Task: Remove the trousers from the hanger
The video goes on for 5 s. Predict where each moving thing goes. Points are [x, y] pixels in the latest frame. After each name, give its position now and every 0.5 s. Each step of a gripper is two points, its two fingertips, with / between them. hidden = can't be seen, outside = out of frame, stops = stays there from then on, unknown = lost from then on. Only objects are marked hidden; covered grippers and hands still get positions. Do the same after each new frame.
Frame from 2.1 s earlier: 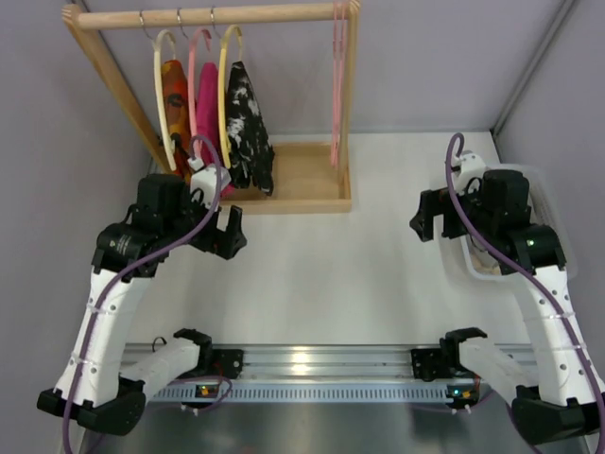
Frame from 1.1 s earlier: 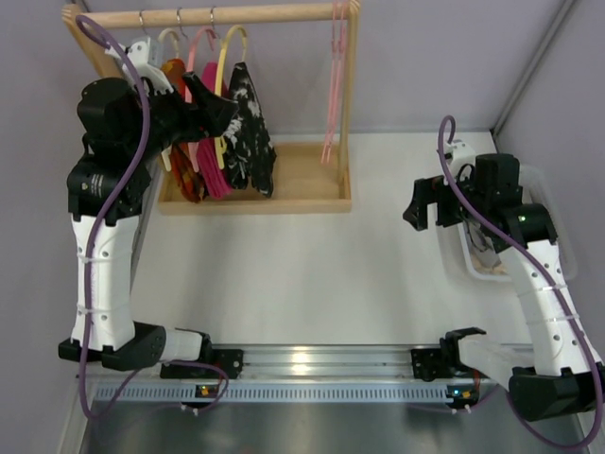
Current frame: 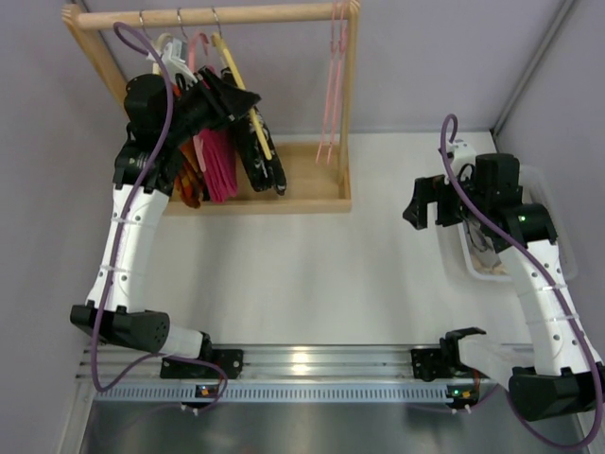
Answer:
black and white patterned trousers: [253, 136] [251, 131] [251, 131] [252, 134] [261, 135] [257, 147] [260, 170] [257, 159] [253, 152] [254, 153] [258, 153]
yellow hanger: [241, 91] [242, 89] [243, 89] [247, 89] [254, 88] [244, 114] [244, 138] [238, 128] [233, 121] stops
robot's left gripper: [248, 101]/[257, 98] [253, 98]/[259, 94] [257, 95]/[259, 93] [263, 91]/[263, 90] [268, 86]/[268, 85] [259, 122]/[259, 121] [259, 145]/[258, 145] [253, 136]/[252, 135] [248, 130]/[247, 130] stops
robot's right gripper: [404, 214]/[436, 209] [404, 214]/[437, 208] [404, 214]/[436, 208] [400, 210]/[431, 204] [397, 203]/[426, 194] [392, 199]/[419, 183] [343, 221]/[365, 187] [278, 238]/[301, 204] [260, 210]/[288, 179] [253, 187]/[283, 159] [253, 161]/[272, 146]

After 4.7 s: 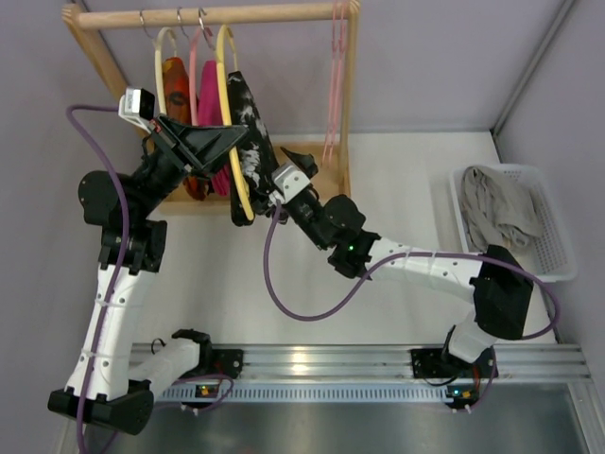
black and white patterned trousers: [254, 153] [261, 152] [269, 159] [275, 161] [302, 124] [453, 96] [496, 160] [530, 217] [535, 211] [518, 203] [501, 203]
yellow hanger: [233, 121] [234, 123] [239, 133] [245, 154] [245, 173] [251, 190] [254, 192] [256, 193] [256, 192] [259, 191] [259, 179]
robot's left gripper: [244, 127]/[244, 126] [244, 130]/[244, 130] [253, 151]/[252, 150] [260, 174]/[260, 174] [262, 190]/[263, 190] [268, 208]/[269, 208] [273, 210]/[273, 209] stops
robot's right gripper: [247, 177]/[279, 149] [263, 151]/[265, 150] [279, 156]/[281, 155] [284, 152]/[285, 151] [316, 108]/[318, 106] [477, 46]/[479, 46] [588, 154]/[591, 155] outside [585, 202]/[587, 203] [524, 171]/[526, 171] [487, 181]/[500, 181]

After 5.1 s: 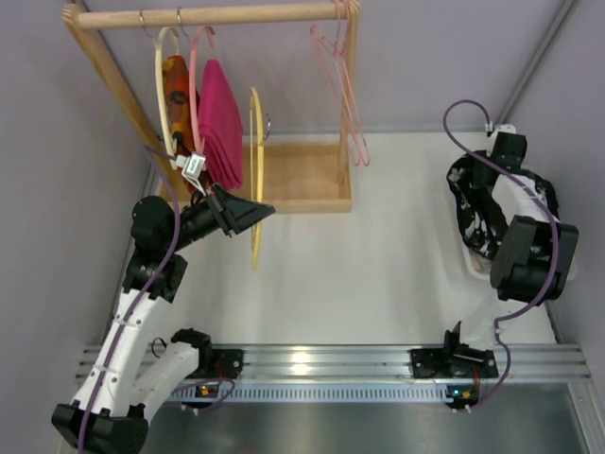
black and white patterned trousers: [498, 203] [487, 208] [491, 208] stops
yellow hanger: [258, 175] [257, 157] [275, 122] [294, 86] [308, 85] [319, 85] [321, 83] [324, 81] [321, 85] [311, 85] [305, 82]
thin pink wire hangers: [342, 85] [342, 85] [342, 85] [342, 85] [343, 85] [344, 85] [345, 85] [345, 85] [337, 85] [329, 83] [328, 83]
robot's left gripper: [272, 207]/[273, 207] [271, 191]/[272, 191] [288, 147]/[288, 147] [309, 103]/[310, 103] [320, 86]/[320, 86] [333, 98]/[334, 97] [335, 96]/[335, 95] [332, 107]/[336, 103] [302, 127]/[320, 123] [256, 173]/[285, 187] [217, 224]/[248, 244]
robot's right gripper: [484, 183]/[504, 184] [482, 177]/[521, 178] [472, 173]/[511, 174] [469, 170]/[507, 173] [469, 170]/[507, 173] [469, 170]/[508, 173] [470, 170]/[509, 173] [470, 170]/[508, 173] [468, 172]/[507, 174] [447, 187]/[480, 186] [421, 221]/[452, 213]

